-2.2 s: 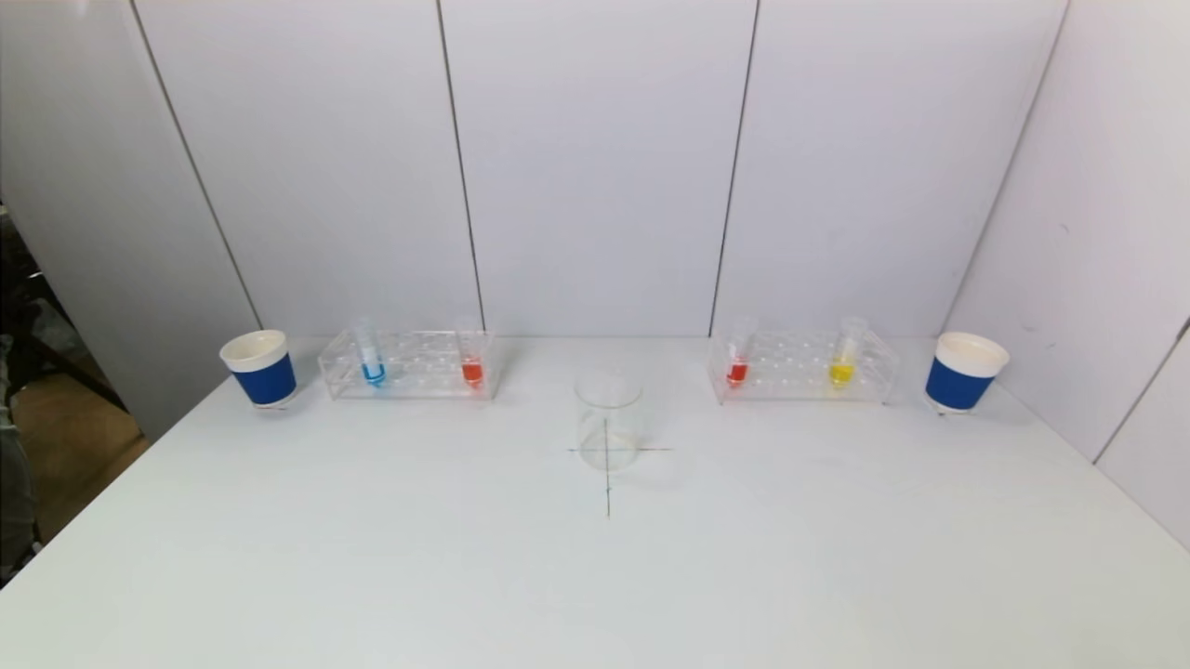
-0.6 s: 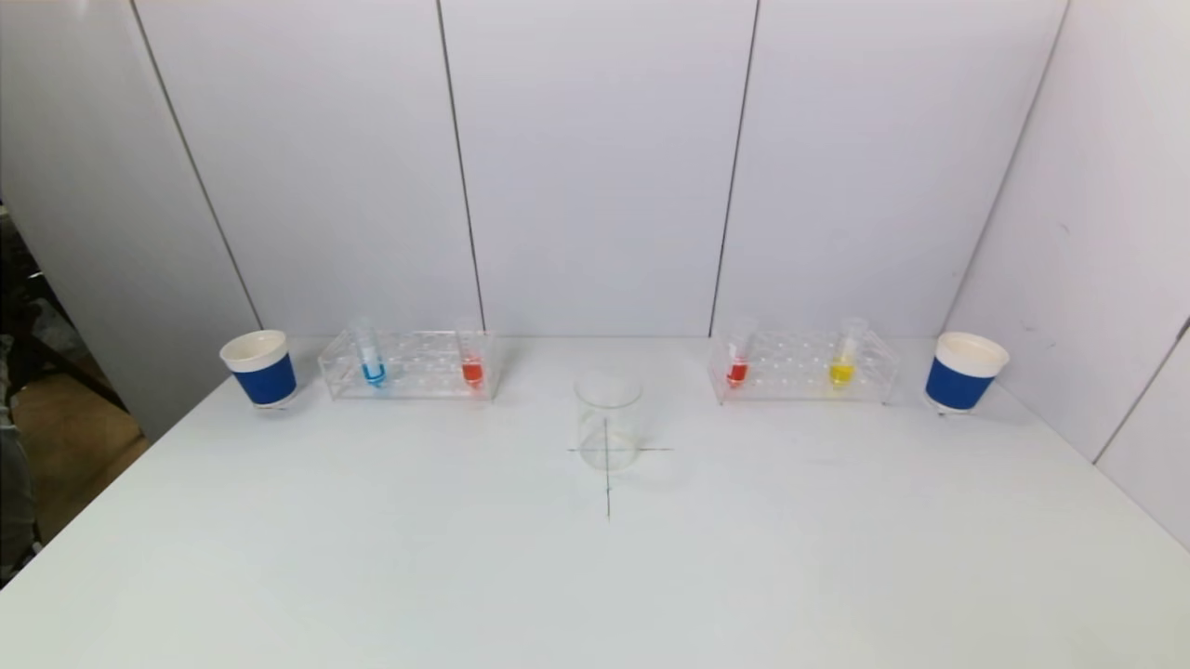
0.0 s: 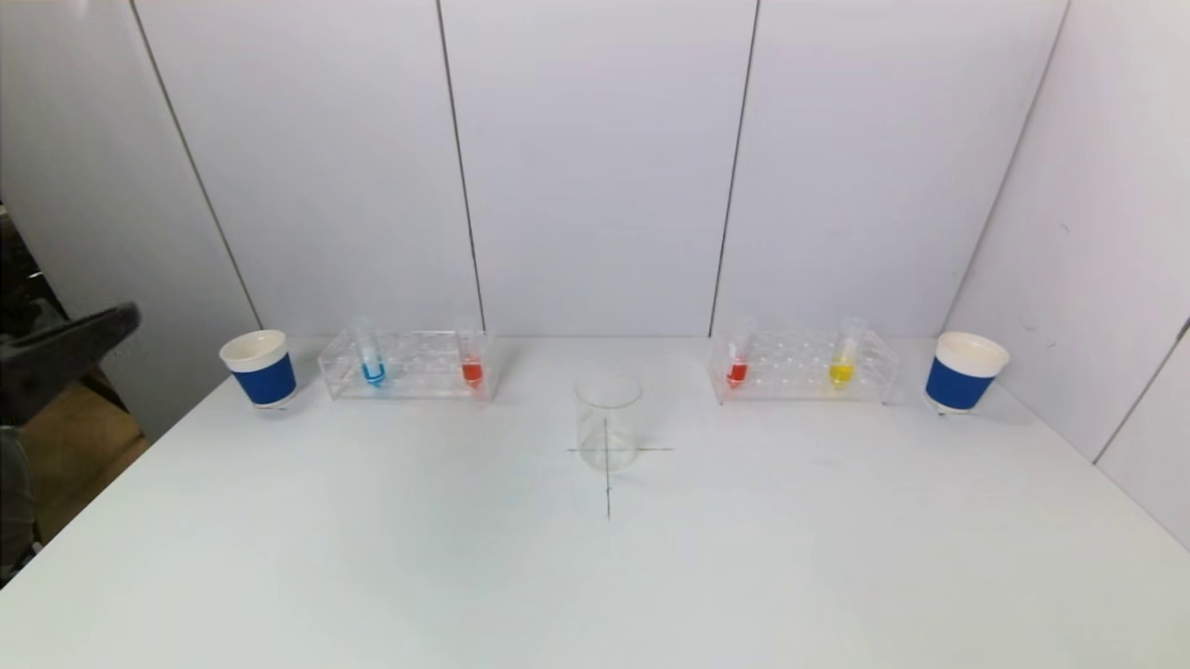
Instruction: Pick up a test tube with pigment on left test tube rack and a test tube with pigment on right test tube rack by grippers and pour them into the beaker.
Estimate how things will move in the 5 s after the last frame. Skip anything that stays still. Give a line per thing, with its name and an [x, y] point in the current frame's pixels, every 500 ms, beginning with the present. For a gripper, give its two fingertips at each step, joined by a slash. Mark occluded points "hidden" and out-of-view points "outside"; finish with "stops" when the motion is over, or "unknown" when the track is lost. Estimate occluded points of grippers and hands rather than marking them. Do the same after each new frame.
robot's left gripper: outside/[115, 300] [204, 310]/[308, 322] [315, 329]/[403, 339] [382, 350]/[460, 357] [407, 349]/[479, 356] [419, 328]/[489, 333] stops

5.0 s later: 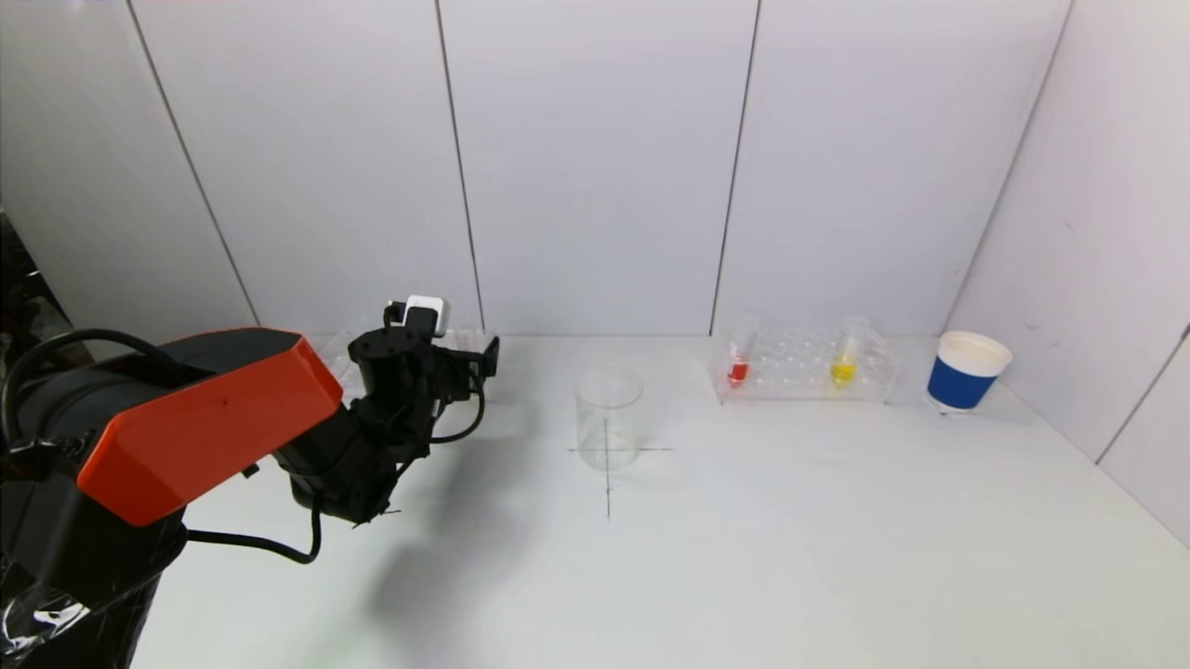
robot's left gripper: [420, 327]/[490, 332] [421, 327]/[490, 332] [422, 326]/[491, 331] [423, 325]/[492, 330] [427, 325]/[496, 331] [430, 322]/[498, 328] [430, 322]/[498, 327] [436, 322]/[492, 327] [456, 324]/[471, 325] [456, 323]/[471, 325] [453, 313]/[468, 314]

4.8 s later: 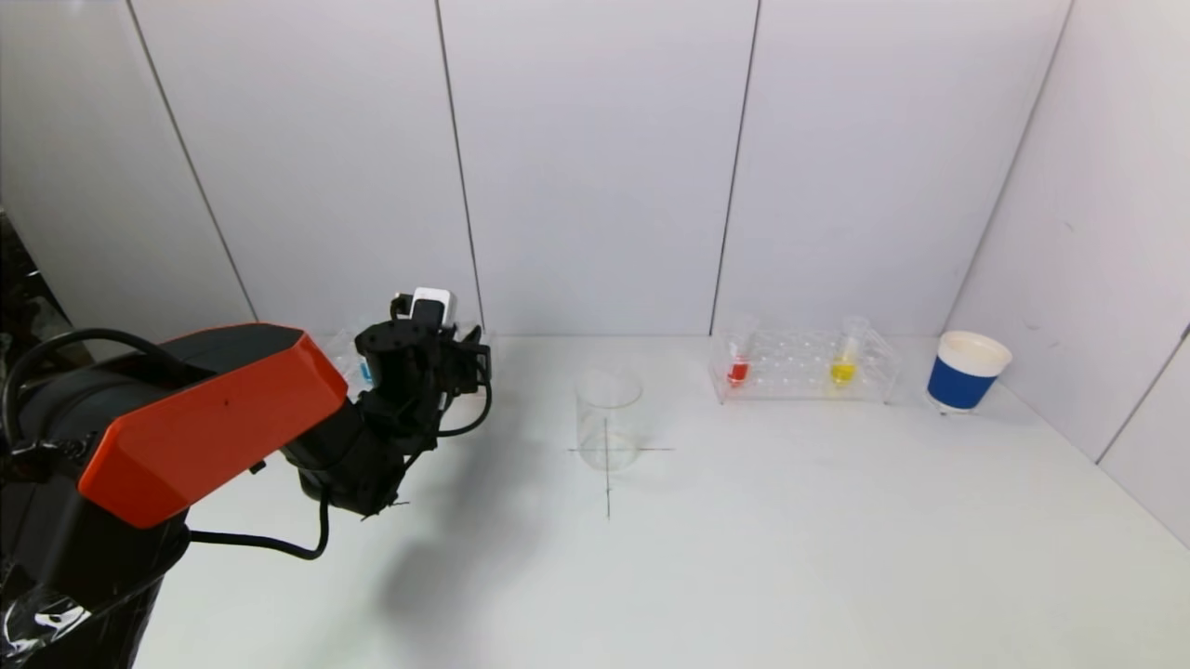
test tube with red-orange pigment: [470, 349] [462, 321] [454, 292] [449, 246] [467, 223] [503, 241] [527, 261] [544, 281] [562, 301] [575, 321] [583, 332]
robot's left gripper: [455, 321]/[470, 322] [447, 293]/[463, 294] [437, 251]/[454, 252] [426, 202]/[445, 204] [444, 173]/[464, 176] [509, 189]/[524, 197] [506, 199]/[515, 211] [537, 231]/[543, 245] [563, 269]/[566, 286] [578, 299]/[578, 317] [587, 313]/[587, 331]

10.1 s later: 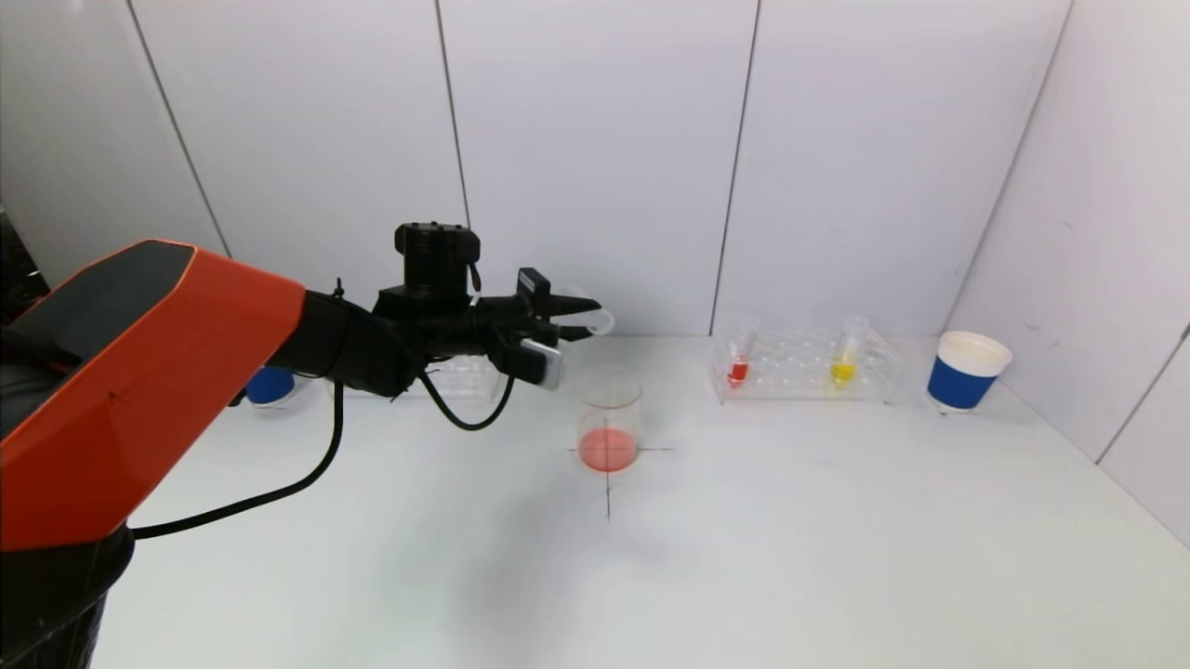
test tube with red-orange pigment: [591, 312] [559, 277] [495, 228] [432, 198] [278, 190] [216, 218] [188, 258] [191, 280] [212, 299] [229, 317] [245, 336]
robot's left gripper: [597, 302]/[594, 318] [570, 257]/[570, 275] [508, 196]/[515, 214] [424, 150]/[438, 161] [272, 128]/[295, 132] [182, 173]/[207, 174] [159, 211]/[182, 210] [160, 236]/[182, 235] [189, 262]/[209, 260] [213, 283]/[232, 281] [226, 301]/[243, 299]

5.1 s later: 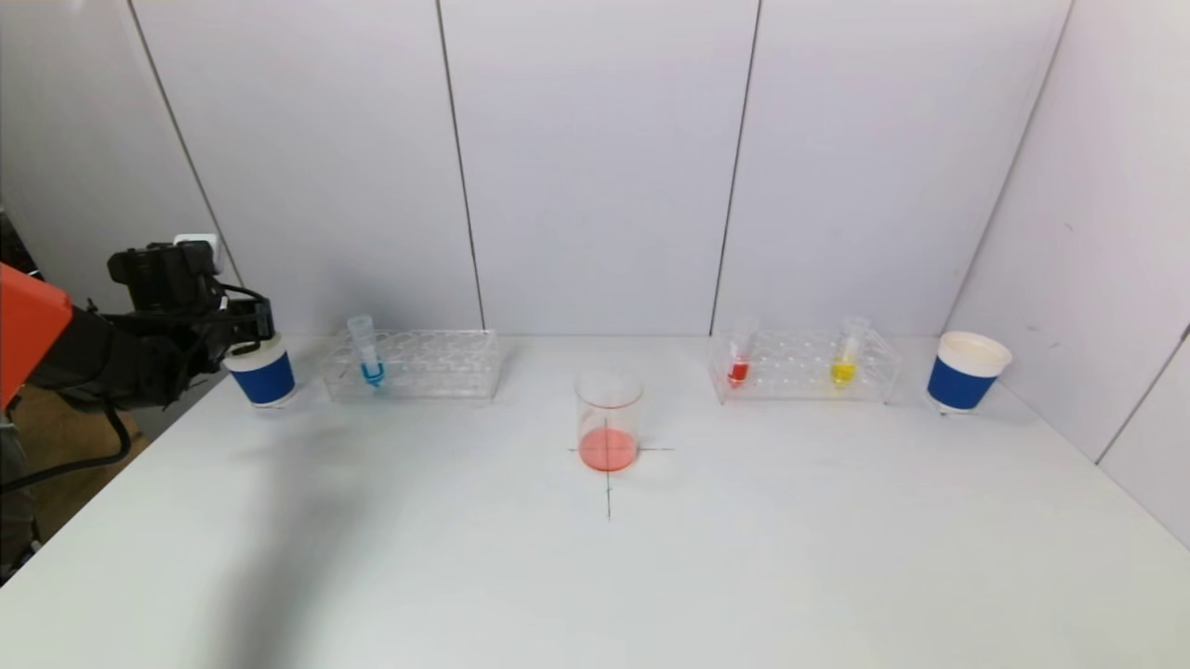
test tube with red-orange pigment: [247, 338] [251, 344] [249, 344] [259, 353] stops
robot's left gripper: [227, 303]/[244, 301] [228, 308]/[245, 306] [225, 308]/[246, 306] [199, 310]/[268, 303] [179, 280]/[265, 273] [104, 242]/[214, 238] [40, 297]/[177, 302] outside/[64, 481] outside outside outside

